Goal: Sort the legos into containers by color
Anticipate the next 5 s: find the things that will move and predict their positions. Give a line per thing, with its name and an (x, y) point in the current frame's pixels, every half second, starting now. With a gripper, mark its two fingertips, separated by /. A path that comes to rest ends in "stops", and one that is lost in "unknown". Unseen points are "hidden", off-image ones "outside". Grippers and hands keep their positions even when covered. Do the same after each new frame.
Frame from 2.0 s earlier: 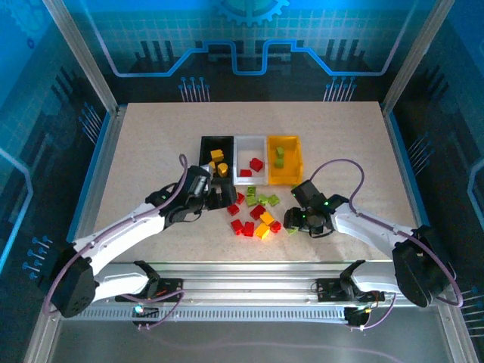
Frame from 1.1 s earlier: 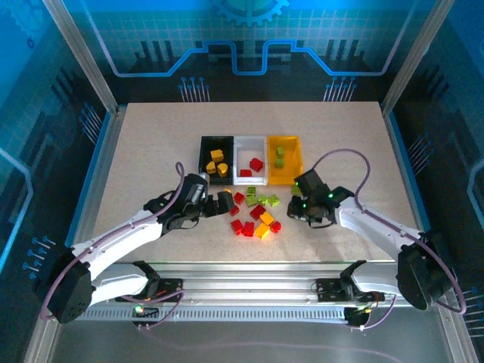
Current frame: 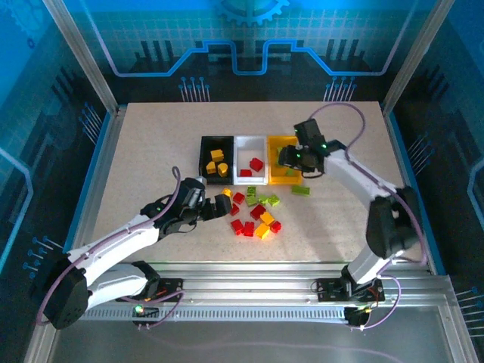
long green lego brick: (300, 191) (300, 191) (297, 194) (295, 197) (295, 198) (295, 197) hidden (283, 163) hidden hidden hidden
robot's left gripper: (204, 210)/(227, 204) (205, 211)/(228, 205) (204, 212)/(227, 206) (206, 215)/(228, 208) (207, 215)/(229, 208) (206, 216)/(229, 210) (206, 216)/(228, 210) (204, 218)/(227, 211) (225, 219)/(244, 219) (227, 225)/(239, 226) (213, 226)/(229, 226)
robot's right gripper: (283, 160)/(296, 163) (316, 182)/(318, 183) (310, 180)/(310, 180) (301, 208)/(302, 208) (288, 197)/(303, 199) (292, 199)/(298, 199) (289, 173)/(296, 173) (278, 158)/(290, 159) (279, 162)/(294, 164) (282, 170)/(298, 172) (284, 171)/(299, 174)

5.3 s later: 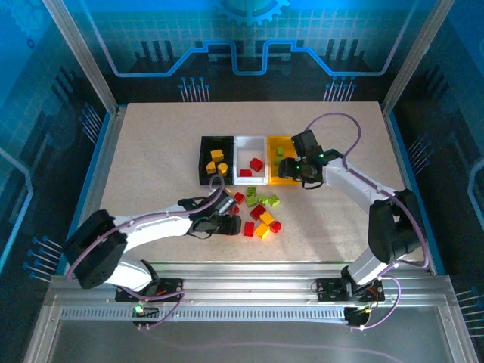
small red lego brick: (275, 227) (275, 227) (275, 227) (275, 227) (275, 227) hidden hidden hidden hidden (247, 168) (247, 168)
robot's left gripper: (218, 225)/(235, 226) (221, 224)/(229, 225) (244, 160)/(252, 159) (246, 154)/(257, 155) (240, 158)/(266, 159) (219, 189)/(245, 188) (210, 202)/(235, 199) (202, 213)/(227, 210) (200, 220)/(225, 216) (206, 221)/(230, 219) (231, 225)/(254, 231)
robot's right gripper: (284, 172)/(299, 174) (285, 171)/(301, 174) (288, 178)/(303, 182) (289, 188)/(305, 191) (277, 213)/(291, 212) (274, 229)/(289, 224) (273, 227)/(283, 223) (267, 197)/(274, 195) (245, 168)/(253, 167) (245, 163)/(259, 162) (268, 177)/(282, 177)

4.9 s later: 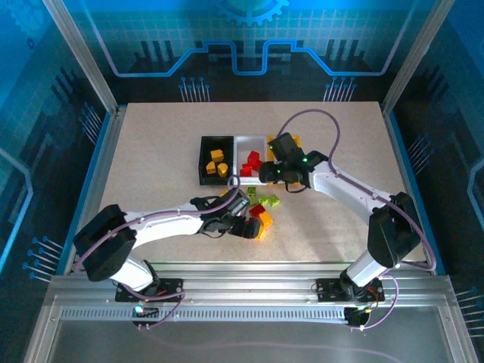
yellow lego brick: (258, 231) (257, 228) (250, 226) (252, 225) (252, 225) (252, 225) (252, 225) (252, 225) hidden hidden hidden
robot's left gripper: (231, 223)/(254, 229) (233, 222)/(249, 227) (221, 226)/(240, 231) (230, 222)/(238, 225) (241, 164)/(249, 164) (242, 144)/(253, 144) (235, 148)/(258, 148) (237, 194)/(260, 199) (242, 224)/(261, 230) (246, 223)/(254, 226) (214, 181)/(222, 180)
robot's right gripper: (264, 174)/(278, 174) (272, 175)/(286, 176) (272, 175)/(286, 175) (275, 175)/(289, 176) (281, 177)/(295, 179) (284, 178)/(298, 180) (287, 185)/(301, 187) (287, 187)/(302, 189) stops

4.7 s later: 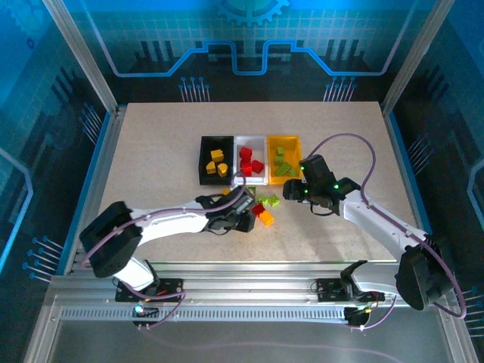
yellow lego brick: (266, 219) (266, 219) (266, 219) (266, 219) (266, 219) (265, 219) (239, 189) hidden hidden hidden hidden
robot's left gripper: (242, 219)/(250, 221) (206, 164)/(214, 162) (212, 149)/(224, 146) (213, 150)/(234, 144) (213, 185)/(235, 179) (194, 211)/(215, 203) (189, 220)/(211, 211) (186, 224)/(208, 215) (185, 226)/(207, 217) (189, 220)/(212, 212) (191, 220)/(213, 212)
robot's right gripper: (288, 190)/(302, 192) (288, 190)/(302, 192) (288, 189)/(303, 191) (285, 192)/(300, 194) (262, 214)/(276, 210) (259, 219)/(268, 216) (244, 196)/(251, 194) (212, 157)/(219, 156) (210, 153)/(223, 150) (241, 181)/(256, 179) (272, 200)/(288, 200)

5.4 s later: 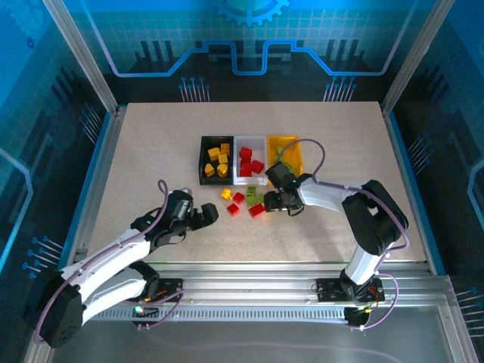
small green lego brick: hidden hidden hidden (273, 199) hidden hidden hidden (286, 164) hidden hidden (287, 164)
robot's right gripper: (270, 205)/(286, 203) (272, 202)/(286, 200) (272, 198)/(286, 196) (276, 194)/(283, 193) (277, 155)/(284, 155) (277, 154)/(291, 154) (261, 186)/(278, 186) (254, 192)/(269, 193) (257, 193)/(263, 193) (280, 170)/(287, 171) (278, 152)/(288, 153)

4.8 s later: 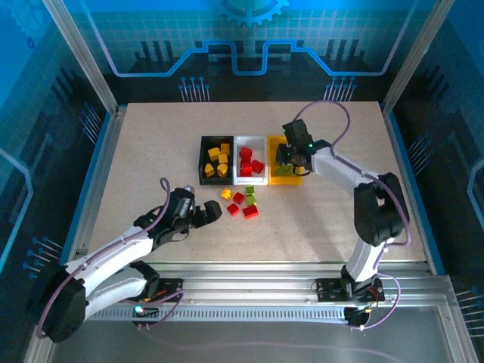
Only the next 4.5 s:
small red lego brick: (233, 209) (233, 209) (233, 209) hidden hidden hidden hidden hidden hidden (254, 151)
robot's left gripper: (196, 218)/(217, 210) (196, 217)/(218, 209) (222, 203)/(238, 202) (222, 207)/(235, 207) (212, 207)/(233, 208) (215, 211)/(227, 211) (222, 195)/(231, 195) (245, 153)/(256, 153) (238, 151)/(264, 151) (210, 180)/(235, 177)
robot's right gripper: (281, 155)/(288, 156) (276, 149)/(290, 151) (280, 171)/(295, 172) (284, 174)/(299, 176) (286, 174)/(300, 176) (287, 174)/(302, 175) (288, 174)/(303, 176) (291, 179)/(306, 182) (288, 181)/(303, 184) (251, 212)/(268, 209)

